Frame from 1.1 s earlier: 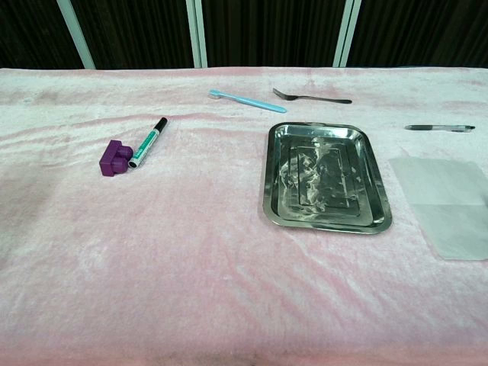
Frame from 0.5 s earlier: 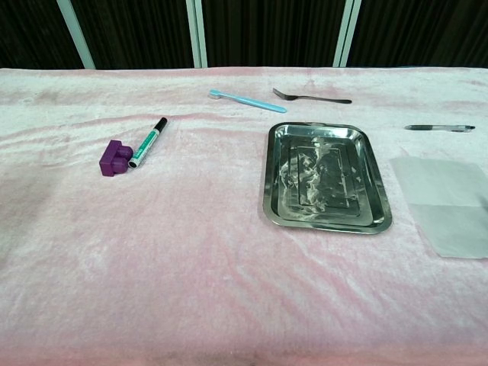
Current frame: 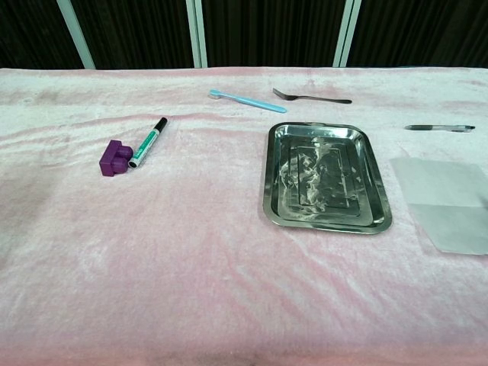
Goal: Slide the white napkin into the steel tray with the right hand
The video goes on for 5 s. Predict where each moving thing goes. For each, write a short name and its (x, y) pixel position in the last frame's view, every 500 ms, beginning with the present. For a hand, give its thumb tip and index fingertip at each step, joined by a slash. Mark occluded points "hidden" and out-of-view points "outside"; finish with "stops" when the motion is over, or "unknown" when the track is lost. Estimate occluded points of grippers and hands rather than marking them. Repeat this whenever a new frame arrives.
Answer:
white napkin: (457, 205) (440, 195) (404, 185) (364, 182) (344, 180) (326, 173) stops
right robot hand: outside outside (461, 232)/(465, 228) (422, 223)/(426, 219) (396, 220)/(399, 214) (368, 211)/(371, 207) (366, 210)/(370, 206) (366, 213)/(370, 209) (361, 217)/(364, 212) stops

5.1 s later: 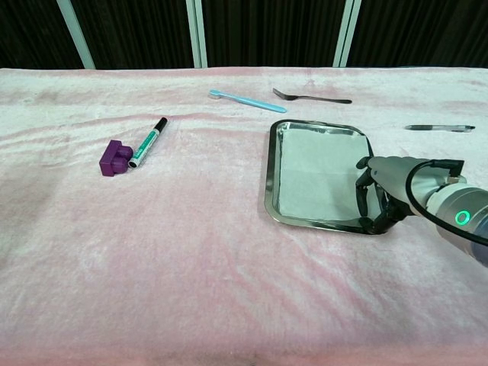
right robot hand: (360, 220)/(364, 216) (359, 216)/(356, 207) (359, 217)/(346, 192) (349, 205)/(334, 172) (336, 199)/(323, 167) (328, 199)/(315, 170) (326, 202)/(312, 174) (325, 202)/(311, 174) (325, 203)/(311, 175) (325, 201)/(312, 173) (339, 185)/(326, 151)

